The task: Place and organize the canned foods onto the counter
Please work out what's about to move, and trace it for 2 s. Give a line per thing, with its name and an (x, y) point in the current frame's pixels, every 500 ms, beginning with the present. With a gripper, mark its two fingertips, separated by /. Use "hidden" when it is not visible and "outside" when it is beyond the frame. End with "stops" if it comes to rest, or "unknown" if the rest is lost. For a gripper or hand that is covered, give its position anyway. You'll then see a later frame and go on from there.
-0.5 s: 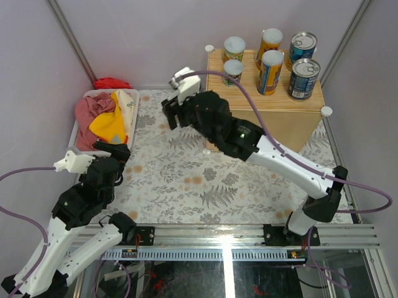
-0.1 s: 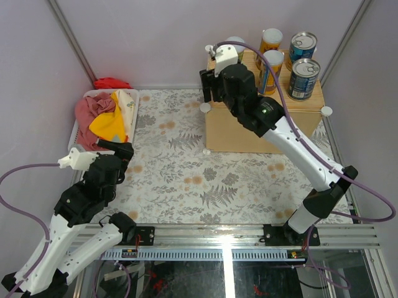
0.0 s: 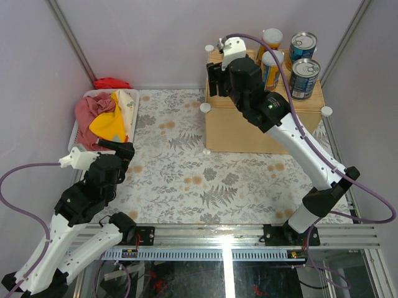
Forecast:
robot's right gripper: (211, 79)/(231, 73) (219, 83)/(239, 79) (223, 88)/(241, 86) (219, 88)/(244, 85) (221, 84)/(246, 80)

